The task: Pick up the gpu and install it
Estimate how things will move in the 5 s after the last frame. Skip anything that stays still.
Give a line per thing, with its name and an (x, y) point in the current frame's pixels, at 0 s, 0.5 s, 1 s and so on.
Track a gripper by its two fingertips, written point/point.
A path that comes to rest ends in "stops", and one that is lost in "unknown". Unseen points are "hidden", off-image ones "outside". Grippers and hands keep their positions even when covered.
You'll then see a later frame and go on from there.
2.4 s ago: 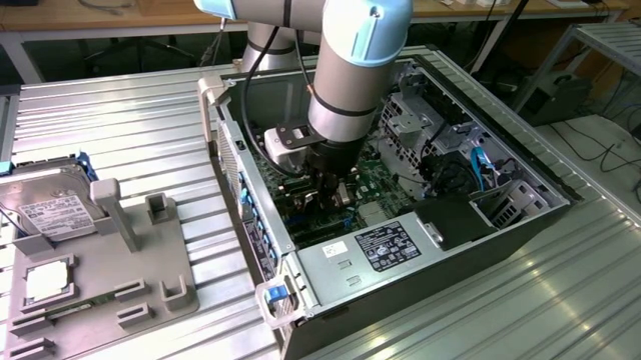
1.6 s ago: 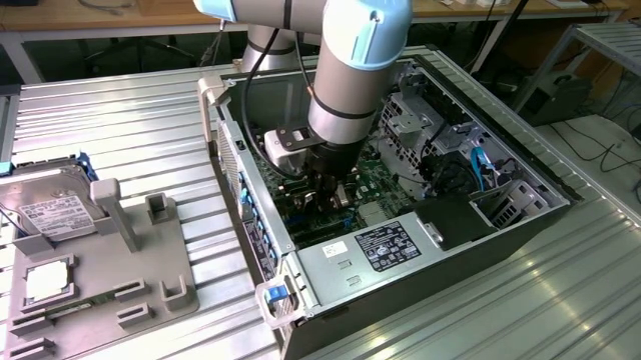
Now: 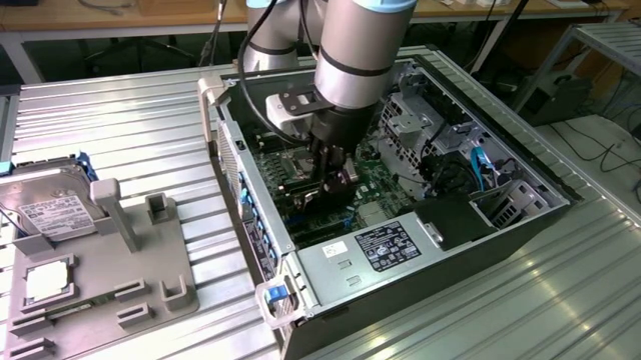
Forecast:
gripper: (318, 180)/(325, 194) (318, 179)/(325, 192) (321, 183)/(323, 187) (322, 185)/(322, 185) (322, 185)/(322, 185) (322, 185)/(322, 185) (321, 185)/(321, 185) (312, 187)/(312, 188) (301, 189)/(301, 190) (292, 190)/(292, 190) (284, 190)/(284, 190)

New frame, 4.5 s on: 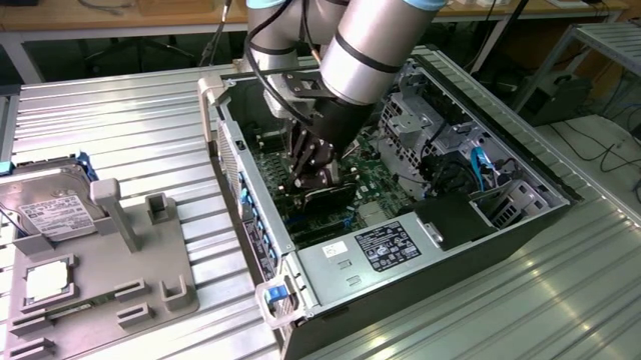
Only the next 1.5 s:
gripper: (292, 190)/(292, 190) (284, 190)/(284, 190) (274, 190)/(274, 190) (271, 189)/(272, 190)

